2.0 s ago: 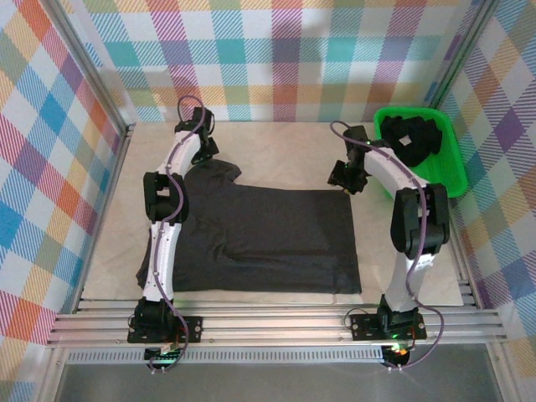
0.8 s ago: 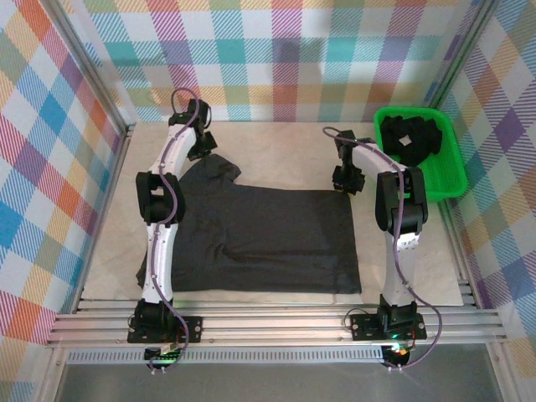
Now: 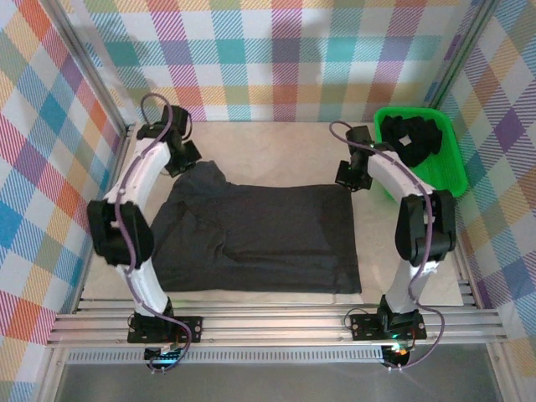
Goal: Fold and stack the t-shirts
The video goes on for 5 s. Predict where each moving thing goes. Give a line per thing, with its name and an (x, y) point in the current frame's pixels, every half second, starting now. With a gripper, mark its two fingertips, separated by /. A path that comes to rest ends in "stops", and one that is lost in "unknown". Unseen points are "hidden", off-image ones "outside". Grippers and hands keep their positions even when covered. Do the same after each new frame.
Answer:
dark gray t-shirt: (249, 234) (250, 254) (250, 256) (250, 256) (250, 256) (251, 255) (252, 254) (259, 248) (269, 238) (277, 229) (277, 229)
robot's left gripper: (189, 166)/(189, 166) (161, 231)/(162, 230) (157, 253)/(158, 253) (152, 256)/(153, 256) (155, 259)/(155, 258) (167, 260)/(167, 260) (179, 260)/(179, 259) (211, 238)/(212, 238) (198, 220)/(212, 209) (178, 200)/(186, 191) (183, 202)/(187, 197)
robot's right gripper: (348, 184)/(348, 184) (356, 229)/(356, 229) (357, 243)/(357, 243) (354, 242)/(362, 246) (350, 245)/(351, 246) (354, 248)/(355, 249) (325, 241)/(327, 242) (341, 207)/(343, 208) (335, 195)/(341, 197) (325, 209)/(332, 213) (324, 212)/(331, 216)

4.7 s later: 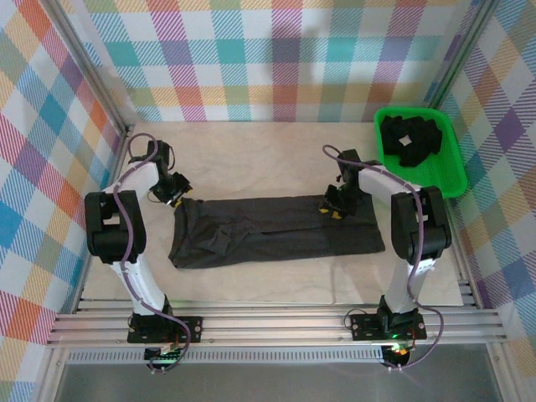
robot's left gripper: (180, 201)/(187, 194) (184, 201)/(185, 201) (172, 206)/(172, 206) (167, 211)/(172, 202) (197, 211)/(206, 204) (213, 237)/(226, 234) (209, 247)/(209, 247) (191, 277)/(203, 271) (209, 240)/(220, 235) (217, 233)/(227, 230) (221, 234)/(222, 234)
robot's right gripper: (324, 211)/(332, 215) (325, 215)/(332, 219) (329, 217)/(334, 220) (328, 215)/(335, 219) (318, 198)/(328, 201) (312, 204)/(322, 208) (312, 205)/(322, 209) (311, 205)/(320, 209) (306, 206)/(316, 209) (301, 204)/(311, 208) (301, 205)/(310, 209)

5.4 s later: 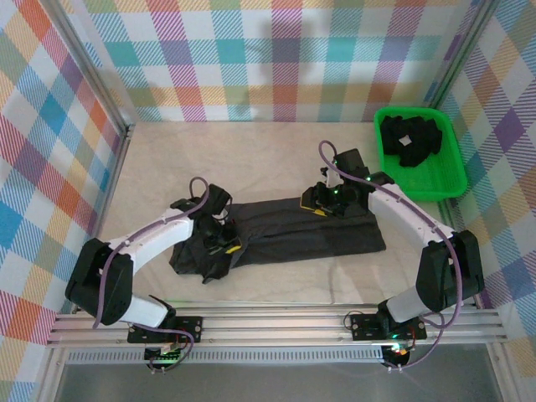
robot's left gripper: (237, 248)/(237, 248) (250, 266)/(258, 262) (246, 255)/(254, 251) (260, 258)/(265, 256) (247, 254)/(263, 249) (193, 261)/(200, 255) (196, 262)/(200, 260) (196, 256)/(197, 256) (189, 230)/(189, 230) (182, 234)/(183, 233) (196, 238)/(200, 235)
robot's right gripper: (301, 205)/(310, 209) (303, 213)/(312, 217) (303, 213)/(312, 217) (303, 213)/(312, 217) (303, 212)/(312, 216) (300, 213)/(308, 218) (294, 211)/(302, 215) (294, 210)/(301, 214) (294, 209)/(301, 214) (295, 211)/(303, 215) (328, 205)/(334, 208)

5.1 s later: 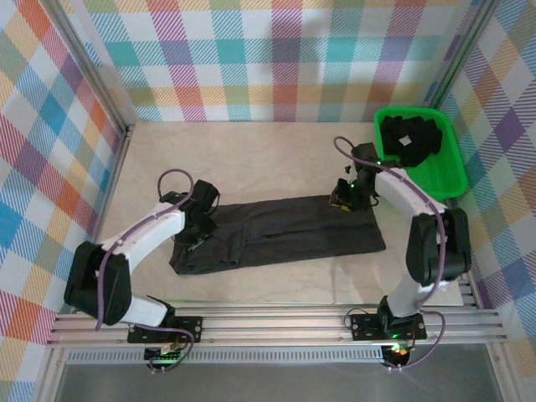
dark gray t-shirt: (276, 232) (277, 221) (278, 213) (275, 212) (271, 211) (269, 211) (266, 208) (264, 204) (264, 204) (263, 205) (263, 211)
robot's left gripper: (200, 242)/(203, 240) (203, 224)/(205, 222) (250, 150)/(254, 147) (259, 137)/(269, 127) (246, 219)/(255, 214) (248, 217)/(257, 213) (240, 197)/(250, 193) (216, 263)/(230, 257) (223, 280)/(233, 275) (237, 270)/(237, 270) (235, 292)/(235, 292)
robot's right gripper: (333, 204)/(339, 206) (345, 220)/(352, 221) (310, 259)/(318, 262) (279, 240)/(289, 249) (315, 247)/(325, 250) (312, 266)/(318, 268) (294, 274)/(303, 277) (296, 276)/(306, 278) (295, 275)/(304, 277) (293, 268)/(294, 268) (295, 290)/(295, 290)

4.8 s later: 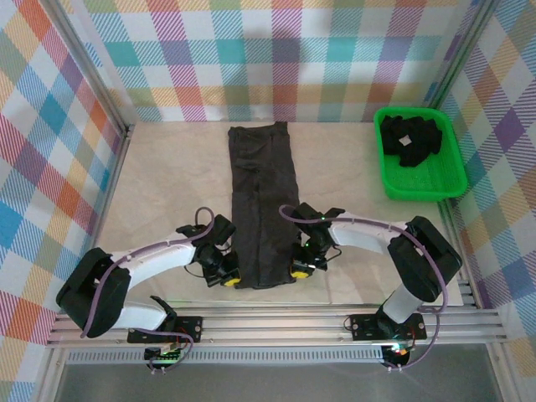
dark gray t-shirt: (263, 207) (263, 216) (262, 195) (262, 185) (263, 181) (263, 181) (262, 177) (261, 173) (267, 212) (267, 215) (267, 207)
robot's left gripper: (236, 281)/(236, 281) (233, 293)/(233, 293) (235, 237)/(236, 237) (234, 194)/(234, 194) (236, 181)/(240, 178) (218, 219)/(229, 207) (230, 235)/(236, 228) (235, 216)/(235, 216) (231, 259)/(231, 258) (225, 247)/(225, 247) (225, 188)/(226, 188)
robot's right gripper: (295, 275)/(295, 276) (298, 291)/(298, 291) (295, 232)/(295, 233) (289, 190)/(289, 190) (284, 174)/(292, 180) (299, 192)/(311, 202) (290, 223)/(300, 232) (292, 204)/(292, 205) (298, 250)/(299, 251) (305, 245)/(305, 245) (300, 189)/(301, 189)

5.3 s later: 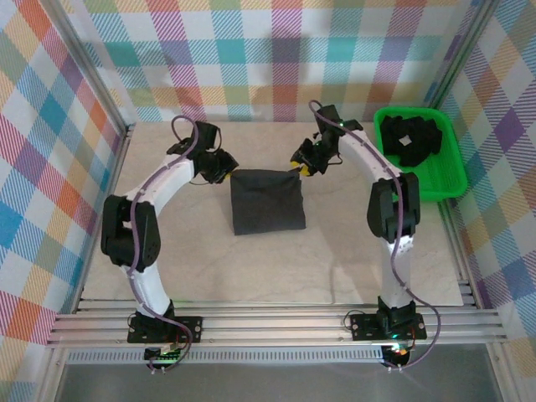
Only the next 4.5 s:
dark gray t-shirt: (267, 201) (268, 202) (268, 202) (248, 191) (214, 174) (179, 156) (166, 149) stops
robot's left gripper: (228, 173)/(233, 167) (222, 204)/(231, 191) (281, 242)/(291, 219) (295, 234)/(299, 216) (240, 197)/(241, 194) (186, 167)/(187, 165) (183, 170)/(194, 147) (138, 201)/(160, 177) (147, 226)/(175, 215) (162, 215)/(190, 209)
robot's right gripper: (293, 165)/(299, 170) (308, 182)/(317, 189) (318, 198)/(327, 208) (324, 202)/(332, 212) (322, 204)/(329, 213) (318, 201)/(325, 209) (315, 181)/(329, 198) (355, 181)/(381, 197) (358, 206)/(387, 210) (359, 201)/(387, 203)

